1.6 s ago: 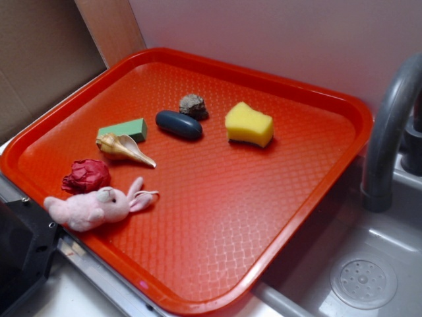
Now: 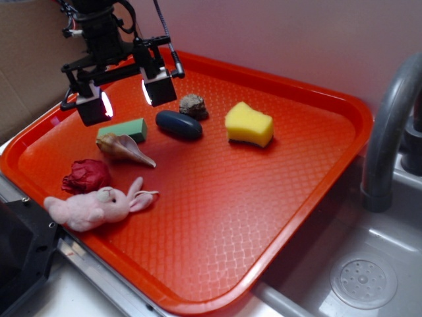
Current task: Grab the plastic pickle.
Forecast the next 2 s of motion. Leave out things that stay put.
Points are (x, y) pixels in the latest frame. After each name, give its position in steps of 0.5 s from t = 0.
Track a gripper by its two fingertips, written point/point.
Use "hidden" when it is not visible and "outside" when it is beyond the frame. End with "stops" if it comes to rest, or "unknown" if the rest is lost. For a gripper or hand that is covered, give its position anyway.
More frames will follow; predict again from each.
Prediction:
dark green plastic pickle: (179, 125) (178, 125) (184, 122) (170, 111) (134, 100)
gray-brown rock: (193, 107) (193, 107) (197, 104) (203, 99) (206, 96)
robot's right gripper: (112, 113)/(162, 96) (113, 113)/(163, 95) (161, 131)/(207, 116) (179, 130)/(213, 119) (131, 108)/(166, 101)

